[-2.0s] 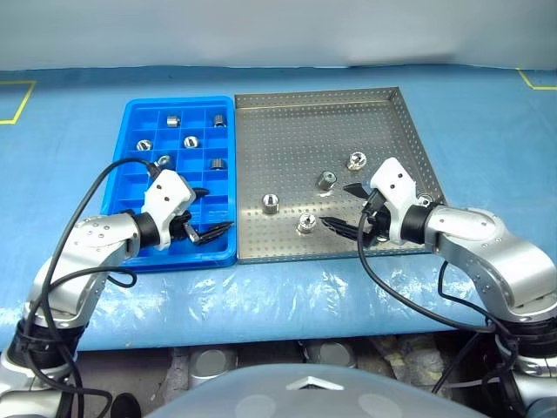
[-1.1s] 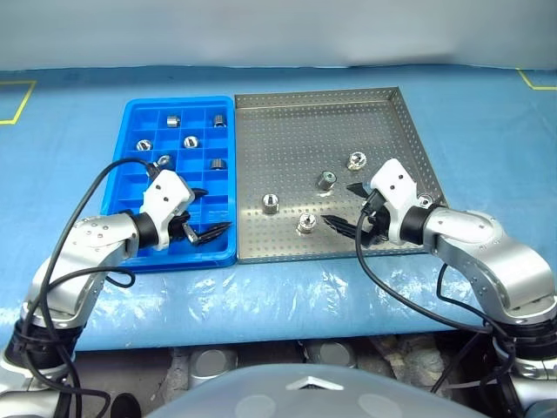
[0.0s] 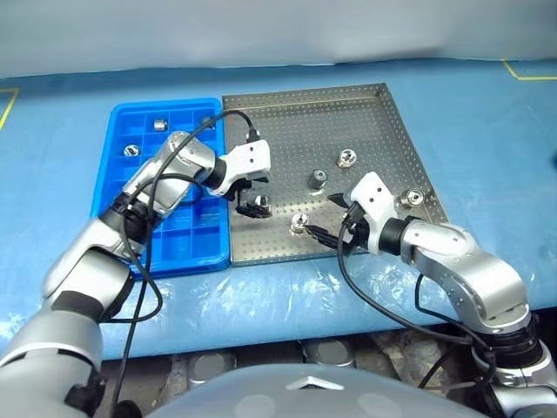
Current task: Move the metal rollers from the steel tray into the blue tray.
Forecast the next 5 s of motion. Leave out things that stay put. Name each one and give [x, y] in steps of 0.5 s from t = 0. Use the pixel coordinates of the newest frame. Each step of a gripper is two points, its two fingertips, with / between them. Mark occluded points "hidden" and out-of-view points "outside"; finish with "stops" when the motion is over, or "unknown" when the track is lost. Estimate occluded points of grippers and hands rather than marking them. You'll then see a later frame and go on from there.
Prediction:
metal roller: [262, 204] [256, 207] [186, 143] [132, 166] [129, 184] [121, 194] [113, 204] hidden hidden [145, 185] hidden
metal roller: [299, 223] [293, 221] [296, 223] hidden hidden hidden [288, 221] [234, 193] [167, 156] [157, 204] [168, 212]
metal roller: [318, 179] [310, 178] [315, 179] hidden hidden hidden [305, 177] [312, 178] [323, 179] hidden [332, 181]
metal roller: [346, 159] [339, 156] [344, 158] [365, 165] [354, 161] [343, 158] [332, 155] [340, 157] [352, 160] [365, 164] [363, 164]
metal roller: [412, 198] [403, 193] [408, 196] [429, 208] [418, 201] [407, 195] [396, 189] [405, 194] [417, 200] [428, 207] [426, 206]
left gripper: [269, 180]/[271, 214] [260, 199]/[260, 217] [184, 133]/[200, 146] [124, 162]/[144, 161] [174, 182]/[186, 190] [232, 197]/[240, 217] [290, 212]/[293, 243] [231, 187]/[242, 202] [158, 155]/[180, 156] [148, 204]/[171, 203] [158, 144]/[205, 156]
right gripper: [304, 226]/[327, 197] [301, 225]/[326, 197] [280, 215]/[305, 184] [252, 221]/[273, 182] [273, 221]/[298, 186] [300, 221]/[329, 192] [327, 222]/[359, 198] [300, 220]/[329, 191] [266, 219]/[291, 184] [259, 225]/[280, 188] [272, 224]/[296, 191]

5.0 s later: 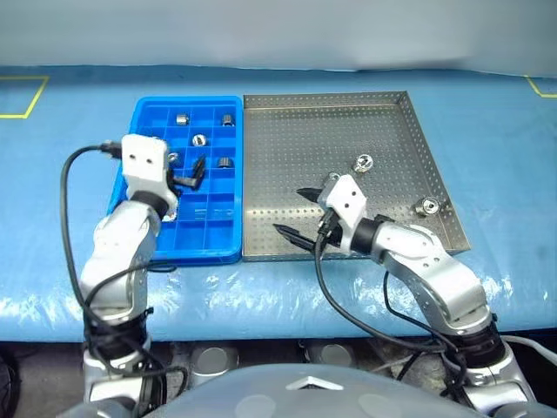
metal roller: hidden [123, 195] [102, 208] [105, 207] hidden hidden [155, 178] [142, 185] [124, 194] [127, 192] [135, 188]
metal roller: [168, 212] hidden [131, 232] [134, 228] hidden hidden [178, 204] [166, 211] [152, 218] hidden hidden
metal roller: [332, 181] [316, 178] [299, 176] [287, 151] [187, 148] hidden hidden hidden [117, 256] hidden hidden
metal roller: [363, 164] [344, 158] [323, 153] [325, 154] [349, 160] [363, 164] [373, 167] hidden hidden hidden hidden
metal roller: hidden hidden [350, 217] hidden hidden hidden [397, 240] hidden hidden hidden hidden
metal roller: [426, 206] [408, 196] [388, 185] [389, 186] [413, 198] [428, 208] [438, 214] [427, 207] [410, 197] [414, 199] [422, 203]
left gripper: [158, 144]/[205, 156] [239, 137]/[277, 156] [281, 161]/[306, 179] [279, 145]/[298, 157] [176, 147]/[199, 150] [133, 178]/[167, 178] [124, 194]/[170, 194] [173, 186]/[218, 195] [246, 182]/[281, 207] [238, 185]/[273, 208] [197, 185]/[238, 201]
right gripper: [272, 224]/[296, 191] [297, 218]/[328, 192] [302, 218]/[335, 192] [293, 216]/[326, 189] [264, 217]/[290, 183] [240, 222]/[261, 182] [231, 229]/[249, 187] [265, 198]/[293, 172] [313, 154]/[357, 151] [302, 150]/[338, 150] [254, 149]/[275, 140]

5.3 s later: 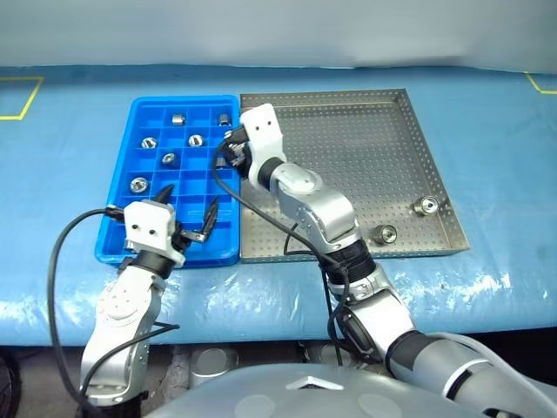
metal roller: [139, 185] [158, 176] [159, 175] [151, 180] [139, 186] [127, 193] [125, 193] [133, 189] [151, 180] stops
metal roller: hidden [181, 203] [182, 203] [175, 207] [164, 212] [154, 218] [152, 219] [159, 214] [174, 207] stops
metal roller: hidden [152, 230] hidden hidden hidden [119, 255] [122, 253] [128, 247] hidden hidden [138, 239]
metal roller: [231, 142] [221, 165] [214, 174] [203, 181] [193, 185] [183, 189] [183, 190] [191, 185] [207, 182] stops
metal roller: [385, 234] [400, 244] [401, 245] [396, 241] [386, 236] [376, 230] [374, 229] [319, 188] [226, 175] [224, 192] [222, 208]
metal roller: [426, 206] [444, 218] [446, 220] [444, 218] hidden hidden hidden hidden [438, 213] stops
left gripper: [173, 185]/[218, 197] [138, 199]/[188, 204] [152, 193]/[199, 200] [190, 186]/[233, 201] [230, 190]/[267, 214] [270, 195]/[301, 227] [282, 199]/[311, 232] [241, 177]/[278, 204] [162, 187]/[208, 204] [180, 187]/[224, 205] [199, 187]/[240, 207]
right gripper: [225, 149]/[237, 133] [215, 173]/[229, 158] [220, 172]/[239, 148] [270, 172]/[295, 146] [303, 195]/[331, 172] [337, 217]/[367, 199] [366, 232]/[383, 219] [310, 192]/[329, 179] [218, 180]/[235, 168] [252, 164]/[279, 148] [285, 147]/[322, 128]

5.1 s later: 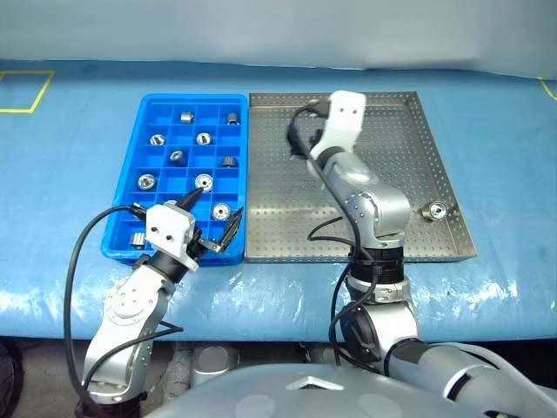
metal roller: [146, 182] [132, 189] stops
metal roller: [171, 208] [156, 217] stops
metal roller: [138, 239] [126, 249] [124, 251] [124, 251] [124, 251] stops
metal roller: [204, 183] [191, 186] stops
metal roller: [434, 211] [420, 202] [417, 200] [417, 199] stops
left gripper: [203, 187]/[243, 207] [227, 182]/[265, 206] [241, 183]/[278, 209] [244, 186]/[280, 212] [243, 186]/[279, 212] [239, 187]/[275, 212] [236, 188]/[271, 212] [234, 189]/[269, 212] [234, 190]/[270, 214] [236, 191]/[272, 215] [237, 186]/[273, 210]
right gripper: [292, 144]/[331, 124] [351, 138]/[404, 151] [382, 159]/[428, 184] [397, 174]/[430, 201] [403, 184]/[419, 210] [408, 186]/[421, 210] [413, 183]/[428, 206] [412, 181]/[424, 203] [414, 181]/[427, 203] [416, 180]/[432, 197] [365, 144]/[394, 150]

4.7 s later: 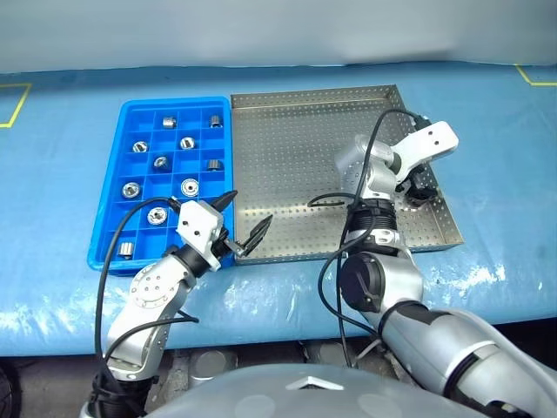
metal roller: [131, 190] [133, 189] [117, 199] [81, 226] [70, 235] [30, 279] [0, 331] [0, 329] stops
metal roller: [158, 216] [159, 215] [146, 223] [114, 246] [105, 254] [71, 292] [42, 337] [43, 335] stops
metal roller: [126, 249] [128, 248] [115, 259] [87, 288] [79, 299] [51, 344] hidden hidden [30, 388] hidden hidden
metal roller: [190, 187] [191, 186] [177, 192] [144, 209] [134, 215] [96, 246] [59, 284] [61, 282] stops
metal roller: hidden hidden hidden hidden hidden [130, 265] [98, 297] [100, 295] stops
metal roller: [418, 196] [419, 195] hidden [370, 172] [358, 166] [317, 158] hidden hidden [277, 153] [277, 158] [272, 155]
left gripper: [238, 191]/[272, 215] [237, 183]/[273, 207] [244, 165]/[279, 193] [252, 145]/[286, 172] [278, 138]/[307, 168] [312, 124]/[336, 157] [302, 119]/[327, 149] [284, 128]/[305, 150] [273, 140]/[292, 158] [272, 150]/[293, 164] [267, 148]/[284, 156]
right gripper: [417, 179]/[434, 193] [331, 120]/[367, 122] [384, 142]/[435, 159] [422, 139]/[463, 172] [438, 132]/[474, 172] [489, 187]/[533, 233] [492, 193]/[537, 239] [480, 190]/[526, 232] [470, 188]/[519, 228] [470, 187]/[518, 227] [466, 187]/[515, 225]

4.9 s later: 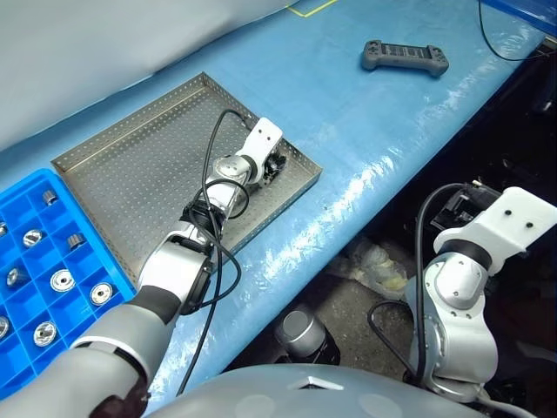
metal roller: [1, 327] [3, 322] hidden hidden [128, 194] [125, 195] [120, 197] hidden hidden hidden hidden
metal roller: [62, 280] [65, 276] [125, 233] [185, 190] [187, 189] [185, 190] [182, 192] stops
metal roller: [101, 293] [104, 290] [155, 253] [206, 217] [207, 216] [205, 217] [203, 219] stops
metal roller: [273, 162] [267, 129] [209, 155] [151, 182] [165, 216] [176, 235] [180, 250] stops
left gripper: [269, 154]/[285, 162] [260, 121]/[280, 132] [201, 149]/[224, 158] [142, 178]/[167, 185] [158, 210]/[181, 220] [173, 215]/[198, 229] [184, 197]/[221, 217] [140, 154]/[187, 155] [121, 171]/[167, 166] [143, 178]/[187, 183] [152, 180]/[195, 190]
right gripper: [471, 188]/[520, 227] [445, 184]/[496, 216] [374, 168]/[422, 185] [303, 152]/[347, 154] [303, 154]/[348, 157] [310, 157]/[354, 160] [318, 160]/[361, 163] [336, 142]/[381, 145] [319, 162]/[361, 161] [309, 169]/[344, 162] [303, 175]/[336, 164]

